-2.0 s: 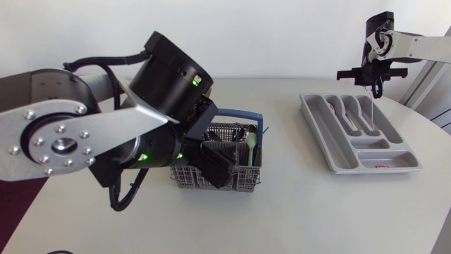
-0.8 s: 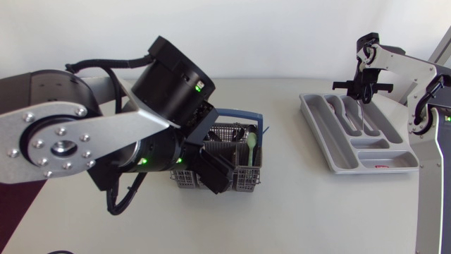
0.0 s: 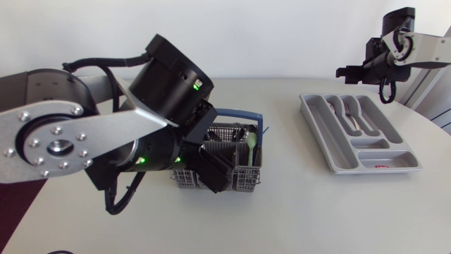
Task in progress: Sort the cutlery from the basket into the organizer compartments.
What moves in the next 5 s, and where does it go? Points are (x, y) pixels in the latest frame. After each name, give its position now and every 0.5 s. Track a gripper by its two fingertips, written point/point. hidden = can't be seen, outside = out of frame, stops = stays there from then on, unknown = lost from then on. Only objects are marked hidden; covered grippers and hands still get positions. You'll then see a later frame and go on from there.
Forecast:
small metal spoon: hidden (205, 152) (205, 152) (205, 152) hidden hidden (211, 152) (208, 157) (204, 146) (229, 135) (238, 128)
robot's left gripper: (192, 147)/(223, 172) (174, 139)/(205, 163) (166, 144)/(194, 162) (185, 143)/(206, 156) (196, 148)/(207, 155) (204, 153)/(208, 155) (211, 152)/(212, 153) (203, 156)/(203, 156) (196, 140)/(196, 140) (226, 128)/(226, 128) (238, 122)/(238, 122)
robot's right gripper: (347, 84)/(362, 84) (328, 105)/(345, 101) (303, 130)/(321, 120) (297, 141)/(315, 130) (297, 143)/(315, 132) (297, 147)/(315, 135) (298, 152)/(316, 140) (293, 157)/(310, 143) (285, 167)/(303, 146) (266, 157)/(286, 132) (246, 138)/(266, 118)

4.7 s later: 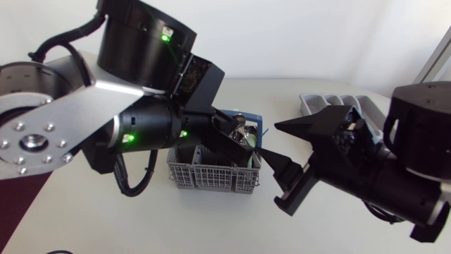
small metal spoon: (239, 131) (237, 126) (236, 121) (248, 122) (282, 130) (316, 138) (348, 149) (371, 152) (385, 154) (389, 159) (385, 163)
robot's left gripper: (236, 131)/(236, 131) (238, 120)/(238, 120) (233, 120)/(233, 120) (232, 119)/(233, 120) (216, 80)/(242, 83) (196, 94)/(225, 102) (190, 109)/(217, 122) (187, 122)/(213, 137) (191, 128)/(217, 146) (194, 130)/(220, 148) (184, 136)/(211, 157)
robot's right gripper: (255, 151)/(275, 127) (245, 134)/(261, 118) (244, 135)/(249, 130) (244, 128)/(245, 127) (246, 135)/(246, 135) (308, 142)/(308, 142) (341, 159)/(341, 159) (368, 156)/(368, 155) (382, 157)/(382, 157) (388, 161)/(388, 160) (389, 166)/(388, 155)

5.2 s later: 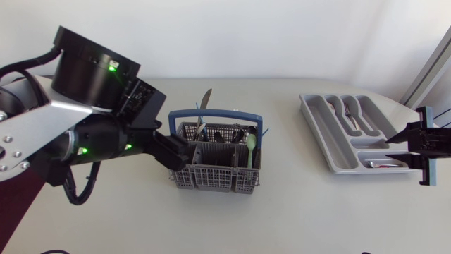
green plastic spoon: (250, 152) (250, 152) (250, 152) (257, 142) (257, 138) (257, 138) (256, 140) hidden hidden hidden hidden
gray cutlery basket with blue handle: (214, 155) (214, 155) (214, 155) (225, 151) (228, 149) (228, 149) (228, 149) (228, 149) (230, 147) (232, 145) (234, 144)
robot's left gripper: (161, 130)/(188, 149) (135, 145)/(158, 160) (146, 156)/(166, 171) (165, 168)/(184, 187) (172, 173)/(191, 195) (171, 166)/(191, 188) (169, 169)/(189, 191) stops
robot's right gripper: (384, 158)/(384, 145) (299, 170)/(299, 154) (265, 179)/(267, 164) (270, 164)/(273, 152) (282, 141)/(287, 129) (255, 150)/(260, 137) (248, 146)/(255, 137) (249, 138)/(257, 130) (245, 135)/(254, 129) (256, 130)/(266, 124) (261, 128)/(271, 122)

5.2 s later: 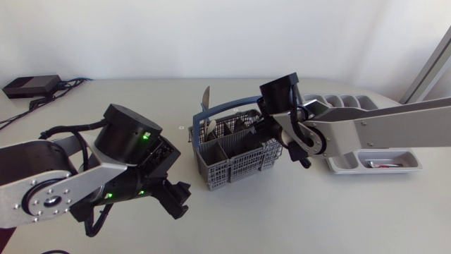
green plastic spoon: hidden hidden hidden hidden hidden hidden (264, 126) (258, 134) (253, 138) hidden hidden
robot's left gripper: (169, 171)/(189, 193) (169, 171)/(189, 194) (172, 173)/(191, 196) (173, 174)/(192, 197) (173, 174)/(192, 197) (173, 174)/(192, 197) (173, 174)/(192, 198) (162, 174)/(182, 195) (154, 171)/(174, 191) stops
robot's right gripper: (266, 124)/(276, 119) (260, 126)/(271, 121) (261, 127)/(271, 122) (270, 121)/(272, 120) (274, 109)/(274, 109) (277, 109)/(285, 106) (284, 104)/(287, 104) (273, 136)/(273, 135) (276, 129)/(276, 129) (257, 134)/(262, 131) (250, 134)/(259, 129)

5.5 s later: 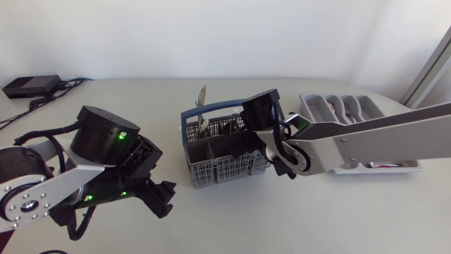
green plastic spoon: hidden hidden hidden (273, 113) (302, 118) (350, 128) (398, 139) (386, 162) (385, 165) stops
robot's left gripper: (154, 171)/(175, 192) (155, 173)/(176, 195) (158, 174)/(177, 196) (160, 176)/(179, 199) (159, 177)/(178, 200) (159, 177)/(178, 201) (161, 177)/(180, 200) (161, 176)/(180, 199) (158, 175)/(177, 198) (142, 146)/(164, 160) (169, 135)/(186, 154)
robot's right gripper: (252, 132)/(261, 127) (251, 127)/(254, 126) (257, 129)/(257, 129) (267, 111)/(268, 111) (306, 95)/(307, 95) (350, 119)/(351, 118) (392, 133)/(393, 132) (387, 154)/(387, 154) (388, 157)/(395, 142) (350, 144)/(363, 122) (289, 157)/(300, 134)

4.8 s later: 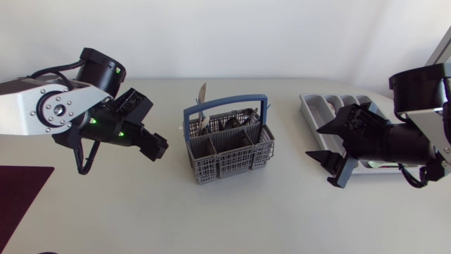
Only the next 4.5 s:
robot's left gripper: (149, 139)/(168, 153) (198, 131)/(211, 153) (219, 136)/(227, 155) (224, 124)/(232, 141) (230, 127)/(233, 133) (234, 129)/(235, 129) (232, 131)/(232, 131) (230, 128)/(230, 128) (229, 119)/(229, 119) (220, 110)/(220, 110)
robot's right gripper: (305, 156)/(317, 133) (281, 162)/(292, 140) (279, 179)/(289, 155) (277, 177)/(286, 154) (276, 181)/(285, 157) (276, 182)/(285, 158) (274, 185)/(283, 161) (272, 186)/(281, 162) (270, 188)/(279, 164) (273, 184)/(283, 159)

